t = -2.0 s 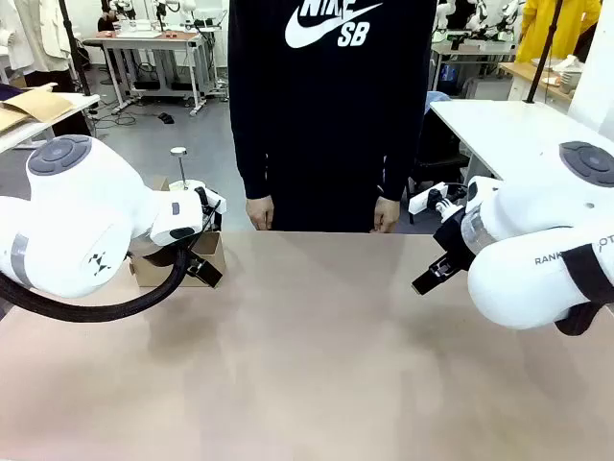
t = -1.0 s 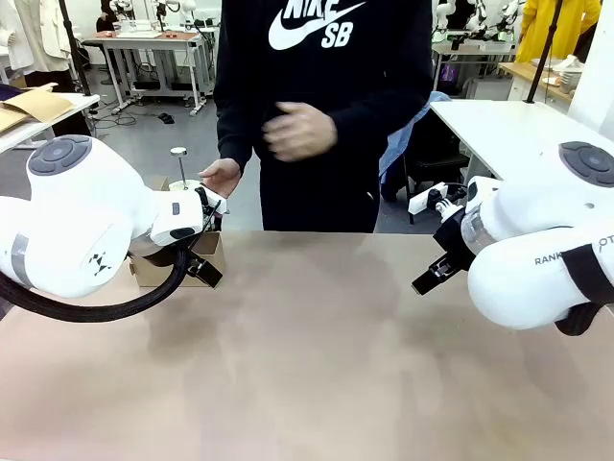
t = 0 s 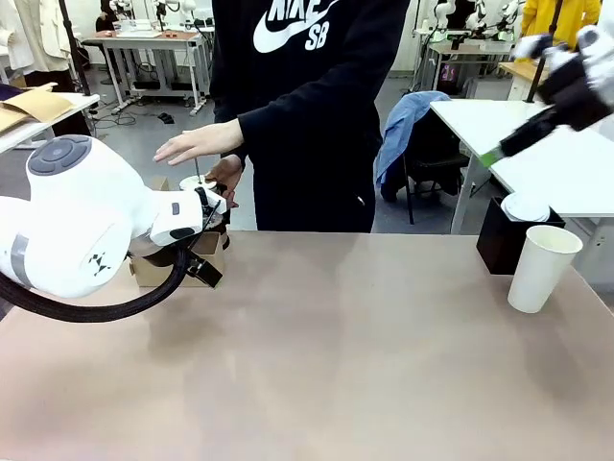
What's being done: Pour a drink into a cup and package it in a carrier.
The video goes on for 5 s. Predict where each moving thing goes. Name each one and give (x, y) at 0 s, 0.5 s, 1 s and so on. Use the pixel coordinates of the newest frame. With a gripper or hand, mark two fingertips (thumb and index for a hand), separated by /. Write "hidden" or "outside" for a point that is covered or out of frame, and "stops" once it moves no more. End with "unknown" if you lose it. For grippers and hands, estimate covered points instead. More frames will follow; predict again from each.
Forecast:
hand on the right: (182, 133)/(153, 158) (184, 131)/(156, 161) (184, 131)/(156, 163) (182, 132)/(157, 167) (181, 133)/(157, 169) (181, 139)/(162, 172) (180, 140)/(161, 173) (181, 144)/(163, 177) (181, 148)/(165, 180) (181, 151)/(167, 183) (181, 155)/(168, 185)
robot's right gripper: (501, 150)/(481, 163) outside outside outside outside (582, 255)/(582, 278) (575, 255)/(574, 277) (563, 249)/(560, 270) (548, 255)/(546, 275) (543, 261)/(546, 282) (524, 260)/(528, 281)

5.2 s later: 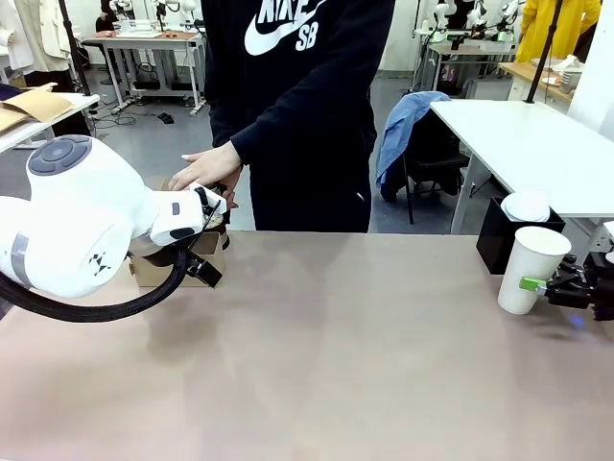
tall white paper cup: (531, 269) (531, 268) (530, 268) (516, 239) (432, 199) (390, 205) (385, 209) stops
glass French press: (204, 210) (204, 210) (215, 174) (224, 134) (244, 123) (280, 126) (334, 142) (345, 152) (350, 157) stops
hand on the left: (208, 179)/(222, 196) (209, 179)/(222, 195) (209, 143)/(209, 159) (211, 100)/(208, 116) (233, 89)/(229, 107) (266, 91)/(264, 110) (320, 104)/(319, 121) (345, 111)/(343, 131) (361, 116)/(358, 136) (367, 118)/(360, 135) (371, 119)/(361, 134)
hand on the right: (181, 157)/(169, 186) (181, 156)/(167, 185) (209, 117)/(194, 136) (224, 70)/(213, 89) (239, 58)/(236, 74) (271, 68)/(281, 81) (326, 89)/(354, 103) (352, 112)/(377, 130) (363, 120)/(389, 145) (365, 120)/(393, 148) (366, 119)/(397, 150)
robot's right gripper: (517, 260)/(521, 281) (511, 260)/(515, 279) (511, 260)/(515, 278) (498, 230)/(493, 244) (420, 192)/(406, 202) (382, 201)/(368, 211) stops

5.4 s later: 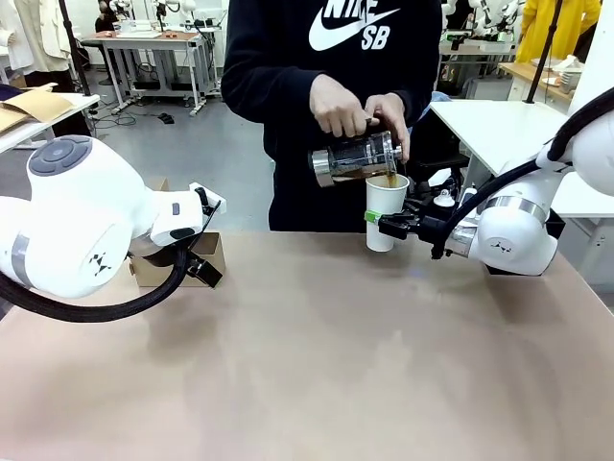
glass French press: (356, 158) (330, 165) (264, 182) (198, 207) (190, 213) stops
white plastic lid: hidden hidden hidden hidden hidden hidden hidden hidden (494, 168) (409, 146) (388, 181)
hand on the left: (374, 120)/(362, 133) (330, 128)/(319, 145) (260, 146)/(257, 166) (206, 174)/(204, 189) (205, 189)/(203, 201) (233, 226)/(226, 232) (254, 227)/(247, 234) (287, 225)/(282, 232) (329, 211)/(334, 231) (358, 198)/(366, 237) (369, 194)/(373, 240)
hand on the right: (367, 119)/(400, 152) (327, 109)/(346, 130) (255, 126)/(254, 138) (201, 153)/(184, 170) (224, 164)/(207, 182) (370, 200)/(371, 211) (475, 179)/(487, 191) (520, 188)/(544, 208) (478, 156)/(504, 172) (393, 130)/(413, 146) (366, 168)/(382, 187)

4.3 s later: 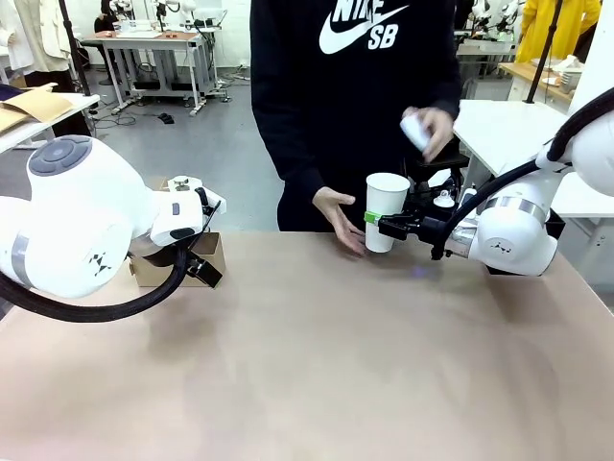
tall white paper cup: (385, 211) (385, 211) (385, 212) (386, 213) (386, 212) (386, 212) (395, 190) (421, 120) (437, 65) (436, 60) (438, 59)
glass French press: (189, 214) (189, 214) (189, 214) (189, 214) (189, 214) (199, 211) (264, 192) (394, 155) (487, 126) (515, 101) (521, 94)
white plastic lid: (417, 133) (396, 167) (389, 183) (390, 184) (390, 183) (390, 183) (400, 158) (428, 80) (447, 14) (447, 7) (449, 6)
hand on the left: (354, 200)/(364, 235) (365, 196)/(370, 239) (371, 195)/(373, 240) (354, 187)/(361, 228) (256, 180)/(256, 202) (205, 176)/(197, 186) (261, 158)/(256, 172) (381, 133)/(381, 152) (475, 116)/(473, 131) (507, 92)/(505, 108) (512, 89)/(511, 104)
hand on the right: (404, 115)/(425, 130) (376, 153)/(394, 171) (366, 174)/(378, 192) (381, 168)/(403, 181) outside outside (372, 173)/(377, 186) outside outside outside outside
robot's right gripper: (379, 205)/(365, 215) (379, 205)/(365, 215) (379, 205)/(366, 216) (379, 207)/(366, 217) (379, 206)/(366, 216) (379, 206)/(366, 216) (383, 197)/(370, 208) (411, 116)/(399, 126) (426, 53)/(415, 60) stops

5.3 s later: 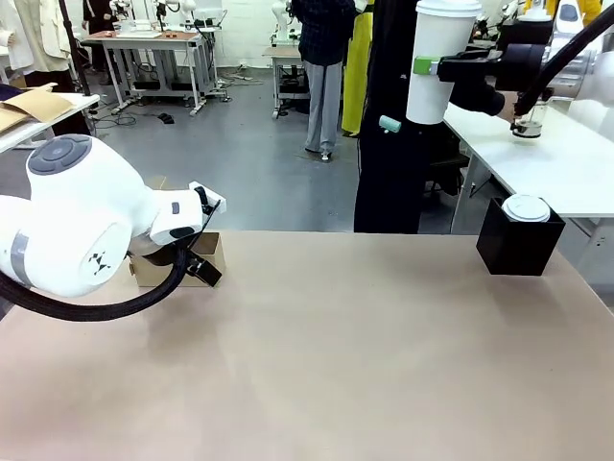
glass French press: (531, 102) (541, 109) stops
cardboard cup carrier: (177, 246) (177, 246) (177, 246) (177, 246) (177, 246) (177, 247) (177, 248) (177, 245) (205, 226) (276, 280) (294, 313)
white lidded paper cup: hidden (147, 236) (147, 236) (147, 236) (147, 236) (148, 236) (149, 234) (148, 230) (172, 209) (245, 264) (266, 303)
hand on the left: (522, 95)/(522, 110) (535, 104)/(530, 121) (519, 113)/(512, 127) (444, 148)/(442, 157) (410, 169)/(414, 174) (418, 170)/(423, 175) stops
robot's left gripper: (217, 284)/(186, 262) (199, 230)/(162, 212) (178, 173)/(134, 163) (187, 186)/(144, 180) (166, 198)/(160, 197) (172, 198)/(158, 197) (169, 199)/(168, 199) (169, 195)/(168, 195) (196, 167)/(194, 167) (272, 216)/(271, 216) (297, 256)/(296, 256)

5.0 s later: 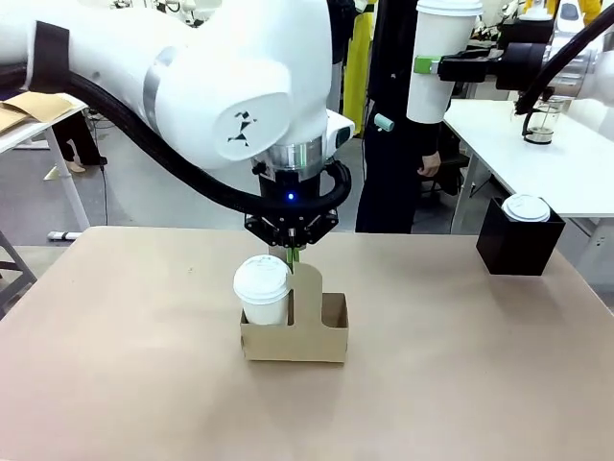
tall white paper cup: (438, 59) (438, 59) (438, 59) (422, 77) (370, 152) (358, 178) (353, 194) (341, 226) (336, 252) (329, 273) (327, 280)
white plastic lid: (449, 6) (449, 6) (449, 6) (430, 24) (374, 105) (361, 134) (357, 151) (344, 184) (339, 212) (331, 234) (329, 243)
hand on the left: (419, 172)/(425, 177) (420, 171)/(425, 177) (418, 171)/(424, 176) (398, 169)/(405, 174) outside outside (286, 180)/(281, 187) (295, 191)/(292, 198) (278, 214)/(277, 222) (257, 228)/(252, 234) (261, 228)/(255, 234)
hand on the right: outside outside outside outside outside outside (390, 169)/(393, 177) (385, 193)/(389, 201) (391, 203)/(395, 211) (373, 221)/(379, 226) (374, 226)/(379, 231)
robot's left gripper: (297, 256)/(296, 256) (303, 263)/(302, 263) (322, 260)/(280, 258) (321, 236)/(266, 232) (270, 197)/(220, 187) (213, 206)/(178, 189) (209, 210)/(175, 193) (172, 242)/(146, 220) (163, 250)/(143, 227) stops
robot's right gripper: (425, 56)/(414, 62) (425, 56)/(414, 62) (425, 56)/(414, 62) (409, 71)/(401, 78) (346, 148)/(350, 162) (333, 179)/(342, 198) (331, 185)/(341, 204) (314, 219)/(328, 241) (309, 248)/(324, 271) (301, 265)/(317, 289) (299, 281)/(315, 305)

